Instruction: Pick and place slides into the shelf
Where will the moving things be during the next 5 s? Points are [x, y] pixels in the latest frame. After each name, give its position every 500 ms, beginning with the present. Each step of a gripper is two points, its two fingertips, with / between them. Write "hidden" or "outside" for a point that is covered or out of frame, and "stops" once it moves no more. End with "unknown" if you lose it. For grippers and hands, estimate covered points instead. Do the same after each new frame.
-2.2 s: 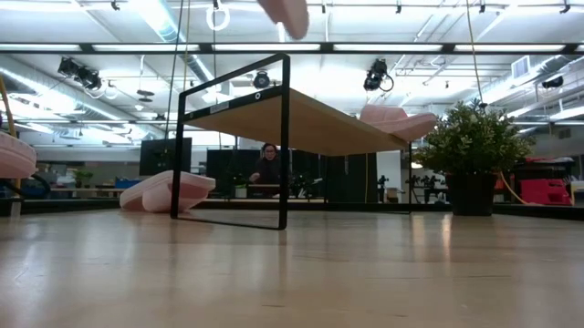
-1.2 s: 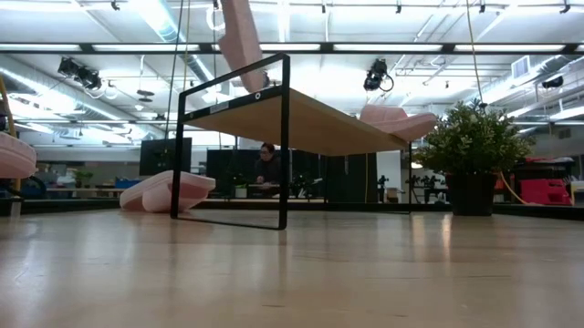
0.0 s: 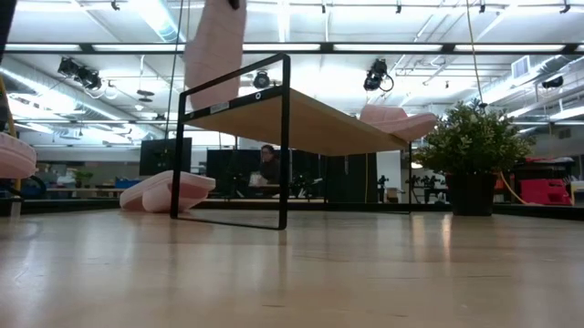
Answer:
pink slide sandal: [215, 55] [230, 82] [230, 75] [236, 81] [241, 87] [249, 91] [260, 90] [272, 90] [278, 89] stops
wooden shelf with black frame: [290, 138] [290, 138] [292, 138] [294, 138] [297, 138] [300, 137] [304, 136] [309, 135] stops
pink slide sandal: [391, 126] [391, 126] [391, 126] [393, 125] [396, 125] [399, 125] [403, 125] [406, 125] stops
robot's left gripper: [231, 12]/[236, 10] [254, 41]/[260, 40] [256, 33]/[262, 31] [262, 51]/[269, 50] [280, 72]/[288, 71] [286, 72]/[301, 70] [309, 68]/[332, 59] [314, 79]/[344, 67] [331, 91]/[366, 75] [331, 91]/[367, 74] [330, 90]/[374, 66]

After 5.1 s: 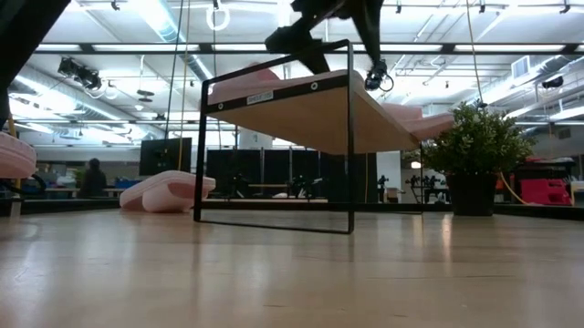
robot's left gripper: [332, 85]/[376, 59] [329, 51]/[368, 25] outside outside outside outside outside outside outside outside outside

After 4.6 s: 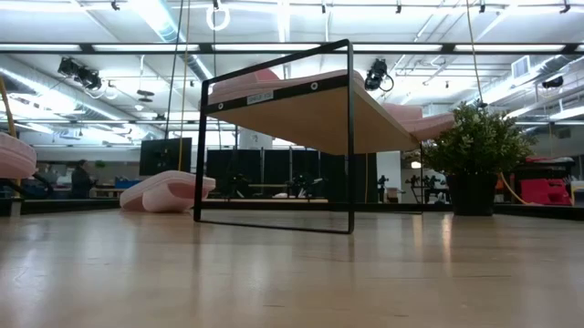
robot's left gripper: outside outside outside [153, 32]/[155, 18] [156, 49]/[153, 41] [166, 84]/[170, 79] [173, 106]/[174, 105] [176, 128]/[173, 127] [173, 135]/[172, 139] [173, 135]/[174, 140] [158, 160]/[155, 163]

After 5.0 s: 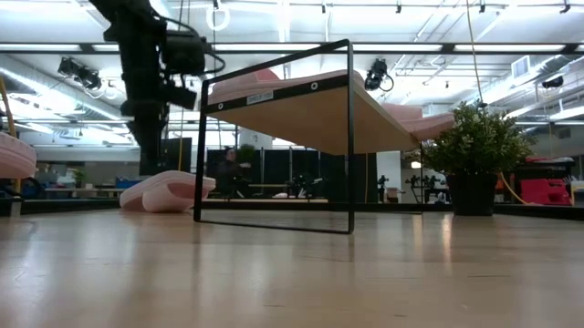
pink slide sandal: [279, 89] [279, 89] [279, 89] [277, 85] [273, 77] [276, 79] [281, 84] [285, 83] stops
pink slide sandal: [167, 191] [167, 191] [167, 191] [167, 191] [168, 193] [169, 194] [170, 194] [172, 195] [166, 194] [156, 193] [151, 192]
robot's left gripper: [158, 160]/[155, 163] [178, 161]/[168, 166] [193, 159]/[181, 165] [193, 167]/[181, 173] [188, 179]/[177, 186] [186, 179]/[178, 185] [188, 179]/[178, 187] [187, 190]/[178, 199] [183, 191]/[180, 195] [190, 175]/[190, 175] [172, 160]/[170, 160]

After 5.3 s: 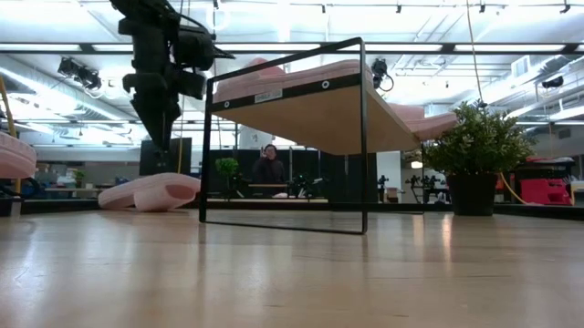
pink slide sandal: [151, 192] [151, 192] [151, 192] [151, 192] [155, 188] [169, 157] [204, 95] [236, 43] [254, 32] [278, 21] [313, 24]
robot's left gripper: [166, 151]/[160, 147] [167, 168]/[157, 171] [192, 168]/[184, 179] [193, 182]/[188, 196] [188, 187]/[188, 189] [208, 119]/[208, 120] [217, 22]/[220, 22] [230, 3]/[232, 0] outside outside outside

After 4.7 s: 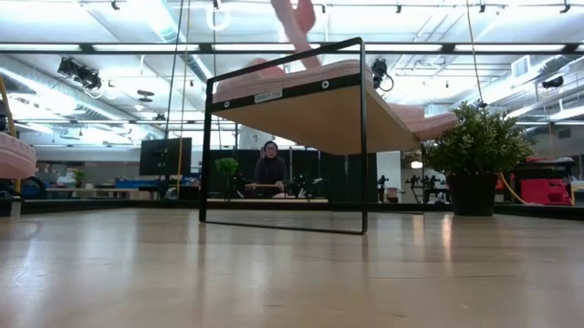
pink slide sandal: [296, 18] [324, 27] [367, 23] [329, 57] [317, 73] [314, 81] [311, 87] stops
robot's left gripper: outside outside outside [278, 35]/[279, 30] [262, 50]/[263, 46] [260, 66]/[262, 62] [260, 79]/[262, 75] [252, 92]/[255, 88] [252, 96]/[255, 92] [249, 101]/[258, 90] [246, 105]/[258, 90]

